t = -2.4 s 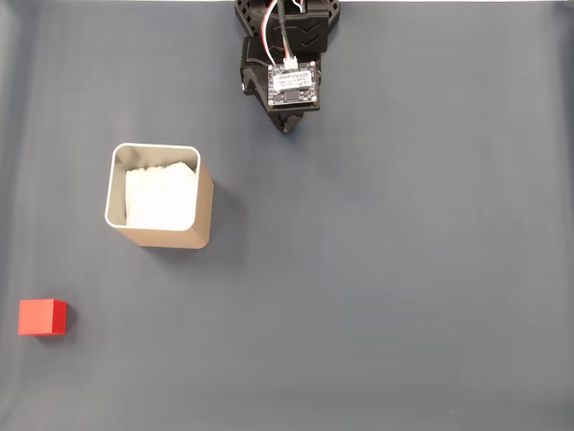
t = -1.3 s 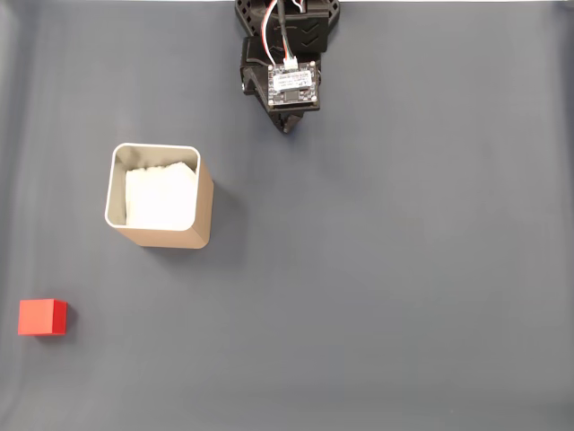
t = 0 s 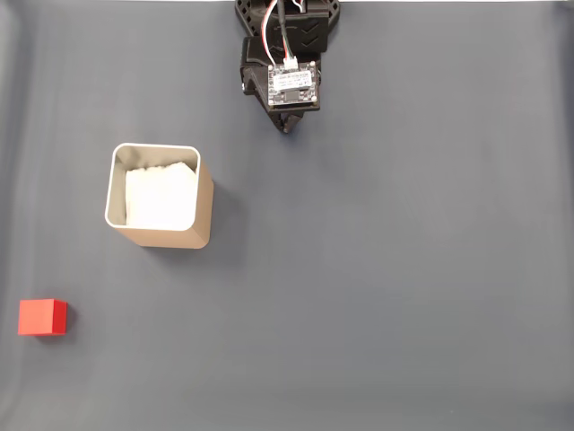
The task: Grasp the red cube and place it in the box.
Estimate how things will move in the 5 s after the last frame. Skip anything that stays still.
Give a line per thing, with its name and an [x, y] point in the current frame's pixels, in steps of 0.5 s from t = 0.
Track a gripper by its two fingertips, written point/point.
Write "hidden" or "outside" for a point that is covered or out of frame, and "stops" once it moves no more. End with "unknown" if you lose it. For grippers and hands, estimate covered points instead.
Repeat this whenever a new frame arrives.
black gripper: [283, 132]/[288, 132] [283, 132]/[288, 132] [283, 132]/[288, 132] [283, 132]/[288, 132] [283, 132]/[288, 132] [283, 132]/[288, 132] [283, 132]/[287, 133] [284, 151]/[290, 152] [280, 166]/[288, 168] [208, 190]/[213, 194] [130, 194]/[135, 199]

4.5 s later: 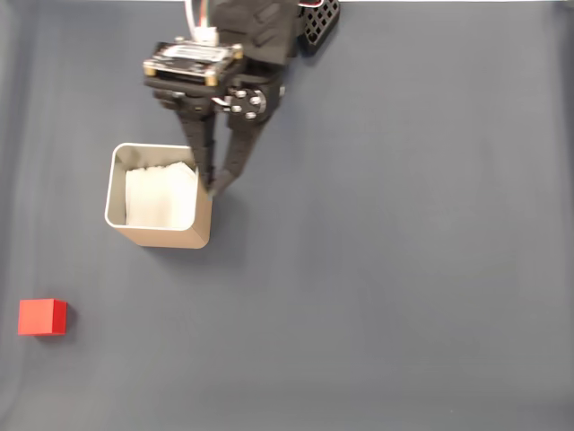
black gripper: [208, 190]/[213, 194] [130, 194]/[135, 199] [83, 210]/[88, 217] [67, 220]/[76, 232] [51, 231]/[64, 247] [42, 241]/[65, 269] [35, 252]/[69, 293] [28, 262]/[74, 316] [28, 279]/[80, 329] [26, 285]/[76, 335] [13, 294]/[64, 344]

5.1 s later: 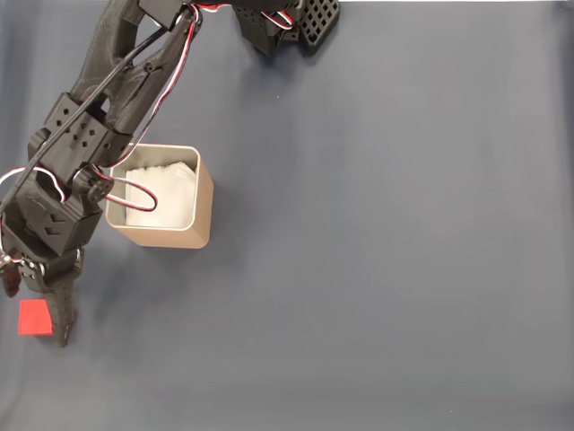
red cube: [42, 317] [40, 316] [37, 315] [35, 314] [30, 310] [25, 303] [24, 300] [48, 286] [56, 274] [73, 235] [109, 194]
black gripper: [11, 295]/[62, 346] [10, 295]/[57, 344] [9, 295]/[52, 342] [7, 295]/[47, 340] [5, 294]/[38, 334] [3, 290]/[28, 326] [4, 288]/[28, 323] [25, 271]/[52, 308] [31, 261]/[62, 299] [48, 223]/[80, 261] [85, 183]/[117, 219]

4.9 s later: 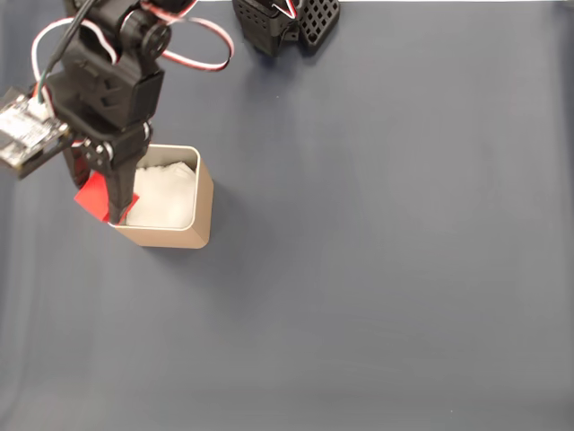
red cube: [106, 198] [121, 178] [131, 166] [128, 163] [131, 165] [137, 162] [143, 164] [160, 197] stops
black gripper: [82, 187]/[114, 223] [96, 167]/[128, 202] [107, 155]/[140, 190] [102, 152]/[137, 187] [106, 153]/[143, 187] [113, 152]/[151, 185] [119, 154]/[158, 187] [118, 157]/[185, 196] [114, 160]/[164, 194] [132, 171]/[159, 193] [202, 188]/[208, 193]

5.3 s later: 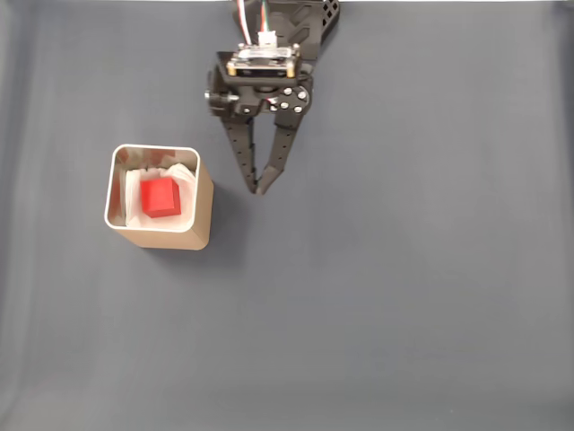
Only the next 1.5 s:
black gripper: [253, 191]/[260, 193] [271, 178]/[278, 179] [280, 153]/[286, 154] [280, 138]/[285, 139]

